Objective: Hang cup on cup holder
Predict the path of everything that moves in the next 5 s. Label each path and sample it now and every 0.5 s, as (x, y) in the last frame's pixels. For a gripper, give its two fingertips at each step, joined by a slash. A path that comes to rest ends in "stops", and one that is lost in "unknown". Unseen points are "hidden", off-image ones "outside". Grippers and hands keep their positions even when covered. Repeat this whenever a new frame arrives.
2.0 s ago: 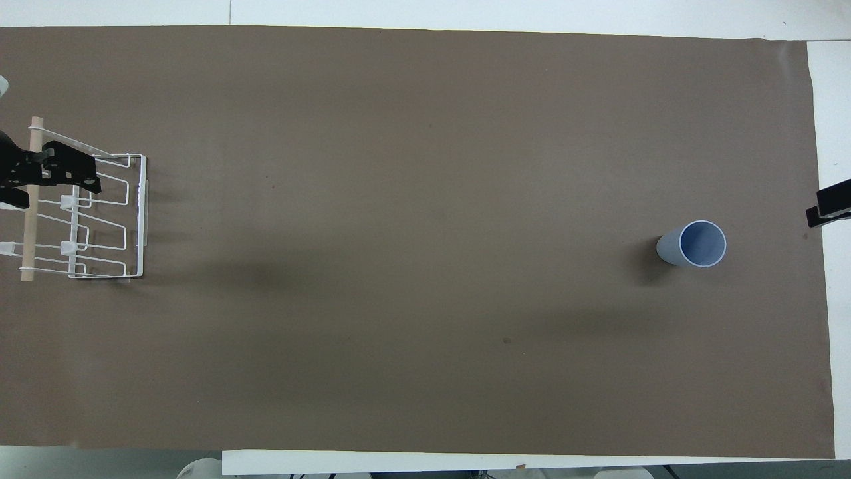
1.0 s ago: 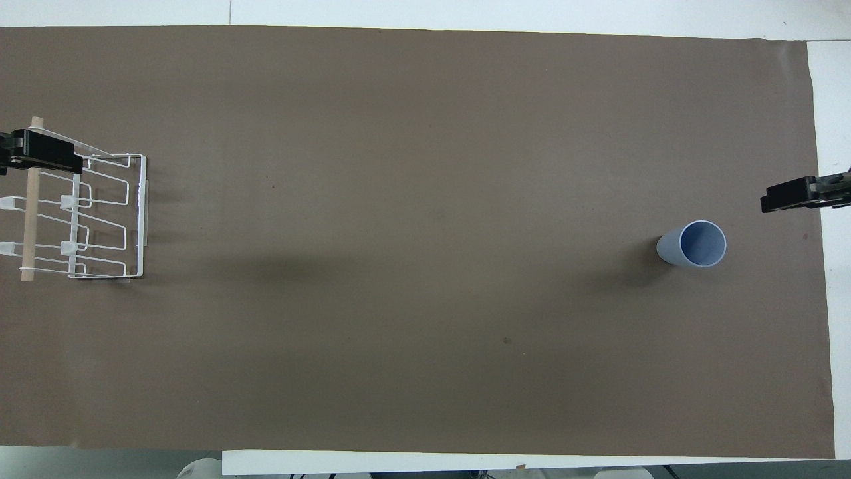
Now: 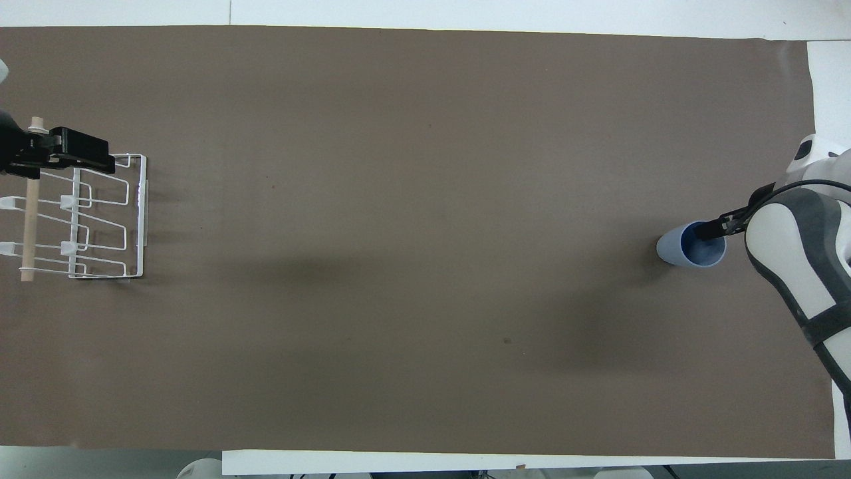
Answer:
blue plastic cup: (693, 245) (693, 245) (673, 236) (584, 217) (444, 207) (366, 215) (354, 222) (354, 221) (354, 223) (350, 226) (273, 204)
robot's left gripper: (108, 164)/(37, 169) (99, 172)/(28, 179) (108, 166)/(42, 195) (191, 177)/(158, 236) (294, 192)/(285, 262) (328, 194)/(328, 267) (348, 191)/(349, 258) (348, 192)/(349, 256) (380, 194)/(381, 258) (379, 199)/(379, 256) (310, 184)/(311, 238)
robot's right gripper: (738, 218)/(697, 231) (716, 229)/(698, 236) (689, 232)/(688, 232) (598, 224)/(597, 223) (451, 217)/(450, 216) (379, 229)/(378, 228) (369, 237)/(368, 236) (370, 235)/(369, 234) (369, 237)/(368, 236) (370, 240)/(366, 236) (461, 225)/(436, 206)

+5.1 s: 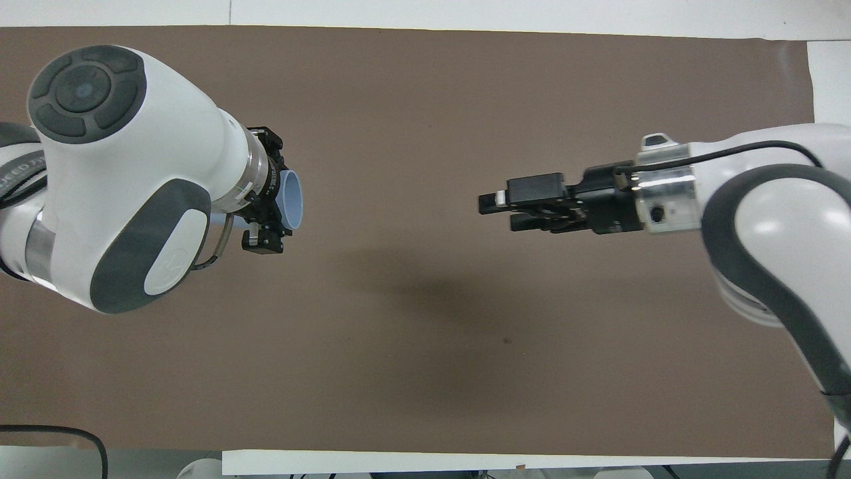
blue plastic cup: (259, 200) hidden (66, 146) (44, 138) (43, 141) (40, 142) (48, 144) (45, 146) hidden hidden (97, 168)
robot's left gripper: (290, 178)/(291, 231) (147, 157)/(142, 208) (88, 138)/(76, 183) (59, 126)/(48, 172) (56, 130)/(47, 176) (51, 132)/(43, 177) (64, 132)/(57, 177) (61, 136)/(54, 181) (64, 135)/(59, 187) (29, 121)/(19, 177) (6, 124)/outside
robot's right gripper: (498, 223)/(471, 206) (741, 219)/(690, 216) outside/(809, 225) outside/(792, 221) outside/(789, 218) outside/(789, 218) outside/(790, 224) outside/(788, 227) outside/(781, 226) stops

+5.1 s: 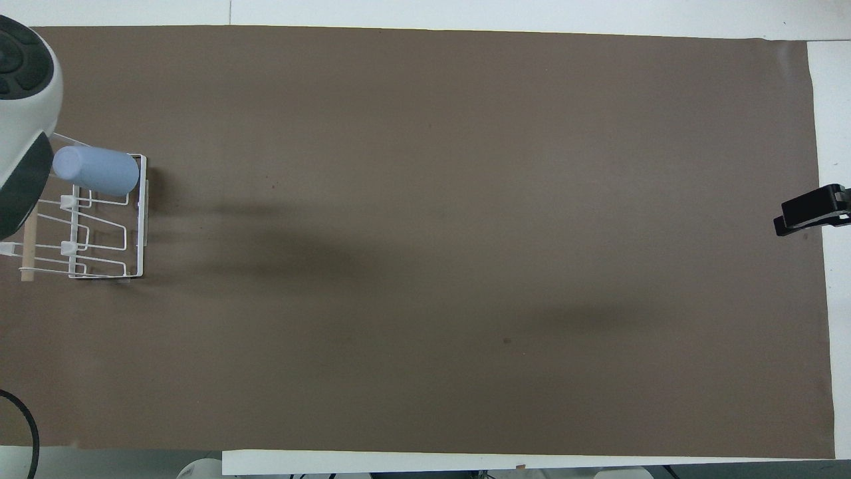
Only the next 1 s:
robot's left gripper: (28, 135)/outside (57, 163)/outside (66, 202)/outside

